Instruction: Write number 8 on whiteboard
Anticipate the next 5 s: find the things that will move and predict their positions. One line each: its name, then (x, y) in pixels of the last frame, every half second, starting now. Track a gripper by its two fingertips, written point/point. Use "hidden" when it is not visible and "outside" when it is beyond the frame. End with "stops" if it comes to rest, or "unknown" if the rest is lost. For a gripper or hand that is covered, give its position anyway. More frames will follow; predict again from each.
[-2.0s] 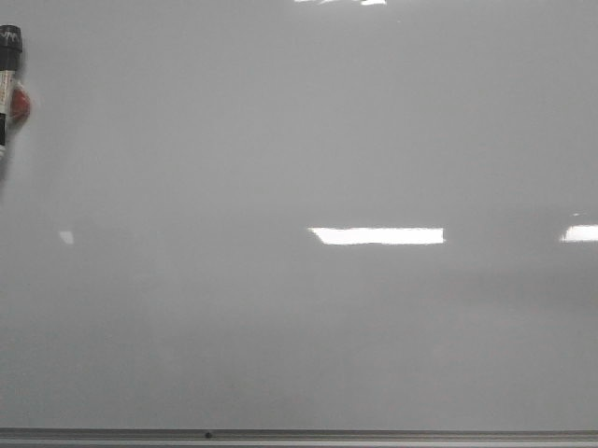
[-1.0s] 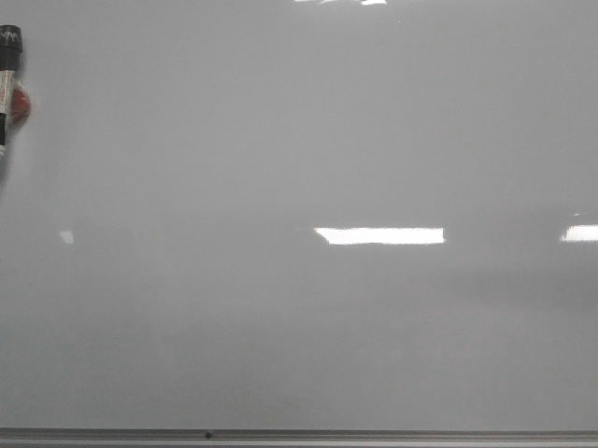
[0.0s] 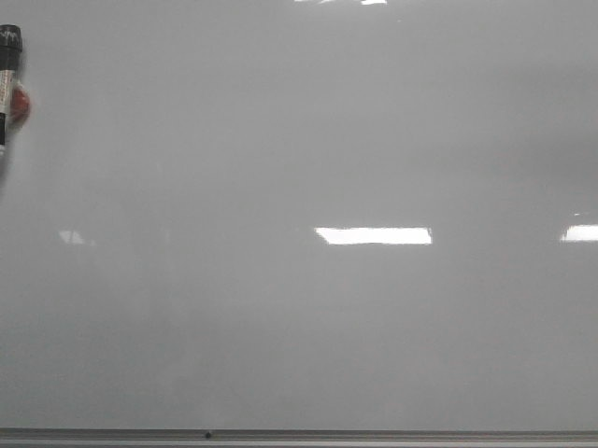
black marker with red magnet: (7, 93) (7, 93) (7, 93) (7, 93) (7, 93) (7, 93) (5, 62) (2, 30) (96, 32) (227, 56) (257, 97)
left gripper: outside outside outside outside outside (39, 136)/(28, 151) outside outside (106, 101)/(118, 78) (156, 141)/(175, 111) (180, 180)/(201, 150)
right gripper: outside outside outside outside outside outside outside outside (596, 35)/(581, 15) (538, 109)/(460, 51) (413, 111)/(367, 61)

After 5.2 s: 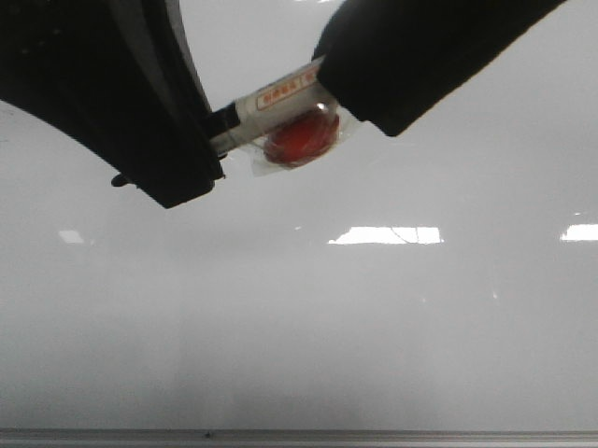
black marker with red magnet: (269, 114) (410, 87) (503, 59) (493, 30) (468, 36) (439, 87) (411, 142) (401, 121) (457, 71) (575, 36) (574, 55)
left gripper: (190, 196)/(211, 166) outside outside outside outside outside outside outside outside (241, 29)/(203, 23) (557, 112)/(519, 92)
right gripper: (360, 112)/(329, 65) (485, 78)/(461, 40) (565, 51)/(546, 21) (548, 41)/(531, 15) (503, 48)/(490, 26) (457, 105)/(437, 49) (424, 168)/(397, 101) (418, 153)/(400, 107) (422, 121)/(413, 89) outside outside

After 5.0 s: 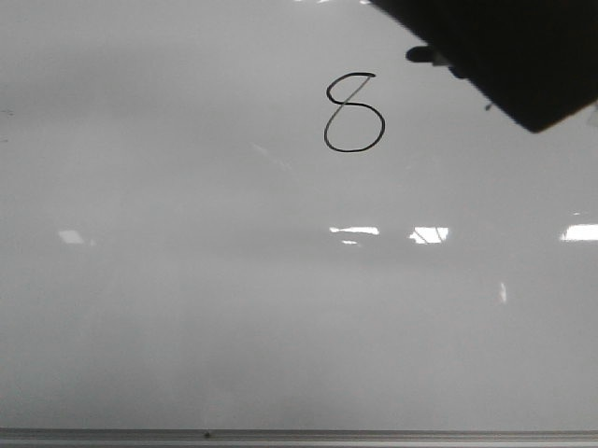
black marker with red magnet: (579, 56) (444, 38) (309, 20) (198, 6) hidden (2, 58) hidden hidden hidden hidden hidden
left gripper: (562, 114)/(523, 93) (411, 75)/(394, 62) (260, 36)/(265, 30) (136, 4)/(159, 4) outside outside (15, 127)/(3, 154) outside outside outside outside

